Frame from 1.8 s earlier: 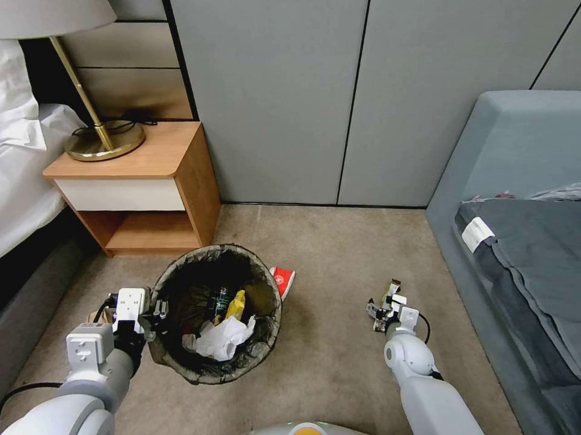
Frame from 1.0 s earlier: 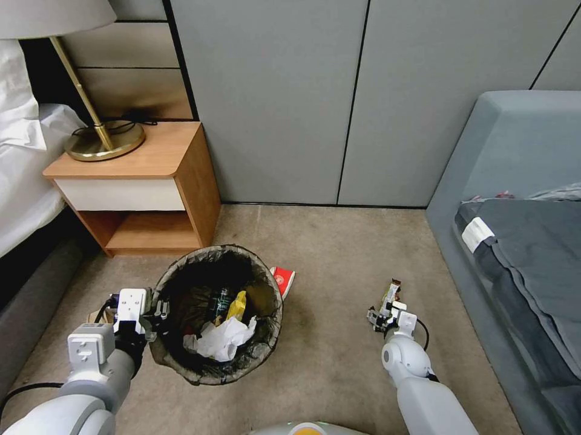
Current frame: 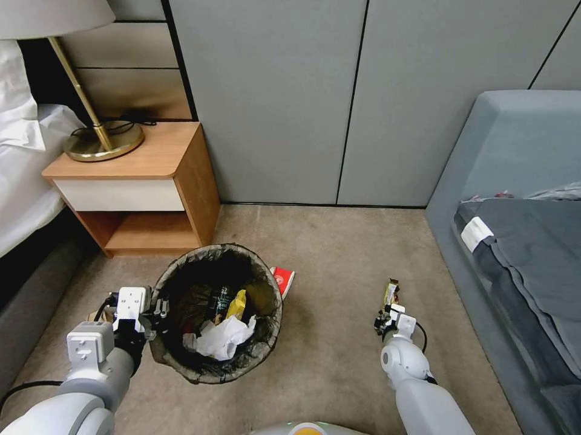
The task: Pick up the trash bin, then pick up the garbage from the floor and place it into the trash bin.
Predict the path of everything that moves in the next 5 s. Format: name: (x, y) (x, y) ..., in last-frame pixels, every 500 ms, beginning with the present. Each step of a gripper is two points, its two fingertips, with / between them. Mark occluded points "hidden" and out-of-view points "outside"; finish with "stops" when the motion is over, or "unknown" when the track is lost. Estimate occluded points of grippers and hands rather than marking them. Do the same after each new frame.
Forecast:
gold and brown snack wrapper: (389, 304) (396, 279) (392, 235) (340, 209) (279, 220) (229, 247) (213, 269) (226, 311) (233, 334) stops
robot's right gripper: (388, 315)/(381, 312) (393, 290)/(393, 290) (391, 239)/(391, 239) (340, 220)/(340, 220) (262, 236)/(262, 236) (219, 273)/(219, 273) (229, 281)/(226, 285) (239, 269)/(215, 294) (277, 238)/(236, 276) (364, 194)/(318, 214) (449, 244)/(393, 252)

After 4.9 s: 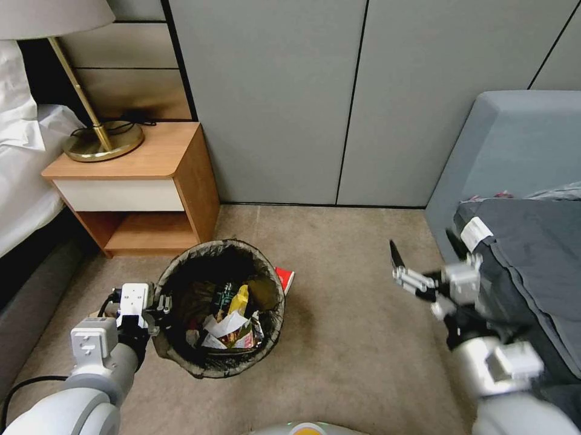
red and white paper wrapper: (277, 284) (277, 284) (284, 284) (308, 288) (346, 292) (359, 295) (359, 295) (359, 295) (359, 295) (359, 291) (359, 268)
robot's right gripper: (447, 233)/(392, 243) (460, 261)/(402, 267) (462, 259)/(404, 263) (461, 263)/(404, 265) (457, 267)/(402, 268) (423, 276)/(383, 267) (397, 286)/(364, 274) (377, 287)/(347, 277) (374, 294)/(345, 285) (367, 296)/(351, 291) (358, 295)/(357, 294)

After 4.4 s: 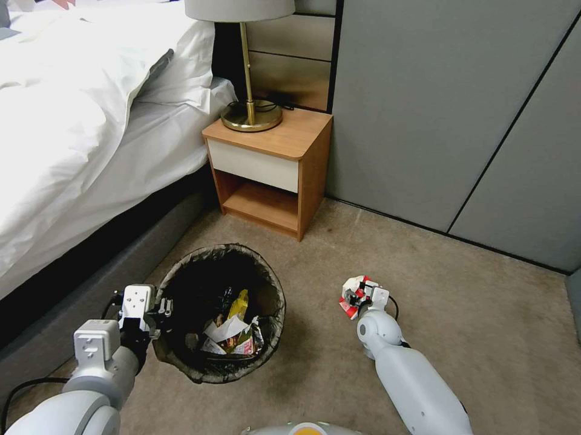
red and white paper wrapper: (359, 295) (359, 273) (360, 250) (347, 218) (295, 216) (245, 247) (232, 281) (239, 310) (240, 321) stops
robot's left gripper: (170, 284)/(170, 284) (170, 283)/(171, 283) (171, 282)/(171, 282) (172, 283)/(173, 283) (174, 281)/(174, 281) (177, 277)/(177, 277) (176, 275)/(177, 275) (175, 275)/(175, 275) (171, 279)/(171, 279) stops
robot's right gripper: (369, 296)/(350, 290) (359, 295)/(356, 294) (358, 275)/(358, 275) (347, 220)/(347, 220) (297, 218)/(297, 218) (240, 270)/(240, 270) (234, 290)/(227, 299) (263, 242)/(233, 272) (373, 177)/(325, 192) (446, 216)/(394, 222) (458, 246)/(404, 247)

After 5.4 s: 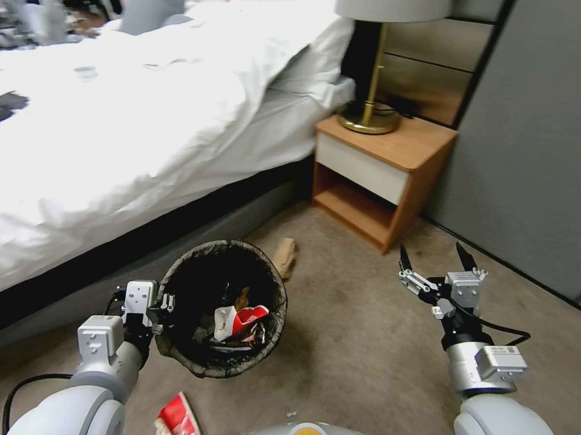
trash bin with black liner: (221, 309) (222, 308) (222, 312) (221, 318) stops
gold and brown snack wrapper: (236, 336) (237, 335) (236, 340) (235, 345) (234, 348) stops
red and white paper wrapper: (240, 322) (240, 320) (240, 325) (239, 331) stops
brown paper bag: (282, 259) (332, 263) (343, 264) (344, 264) (344, 264) (344, 264) (344, 264) (344, 264) (342, 263) (341, 263) (348, 248)
robot's left gripper: (171, 280)/(172, 280) (173, 280)/(173, 280) (172, 283)/(173, 283) (171, 288)/(172, 288) stops
robot's right gripper: (457, 245)/(403, 246) (458, 250)/(405, 250) (405, 253)/(367, 248) (372, 252)/(341, 244) (366, 261)/(337, 253) (362, 258)/(334, 250) (358, 258)/(331, 252) (360, 265)/(334, 258) (357, 268)/(336, 262) (350, 266)/(343, 264) (351, 262)/(351, 262)

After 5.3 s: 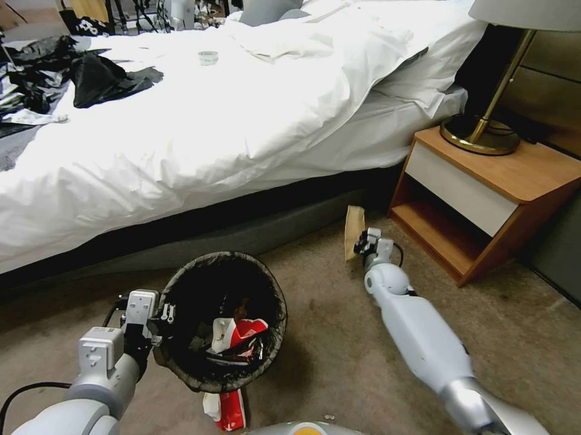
brown paper bag: (355, 233) (322, 212) (300, 213) (259, 236) (232, 262) (232, 277) (236, 290) stops
robot's right gripper: (361, 236)/(361, 236) (333, 211)/(333, 211) (307, 218)/(307, 218) (299, 217)/(299, 217) (250, 262)/(244, 266) (256, 258)/(227, 279) (260, 254)/(220, 286) (298, 205)/(254, 233) (378, 191)/(331, 209) (428, 238)/(378, 245) (434, 242)/(382, 248)

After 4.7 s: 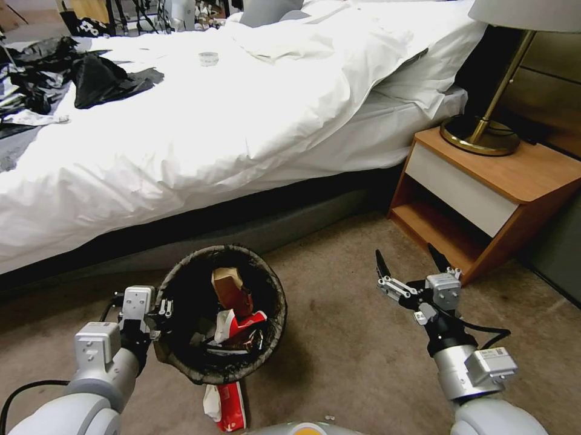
robot's right gripper: (429, 246)/(378, 252) (435, 243)/(383, 249) (435, 251)/(384, 256) (435, 256)/(384, 260) (428, 258)/(379, 263) (429, 260)/(379, 263) (432, 261)/(383, 263) (431, 262)/(382, 264) (429, 262)/(380, 264) (428, 261)/(379, 263) (407, 277)/(362, 279)

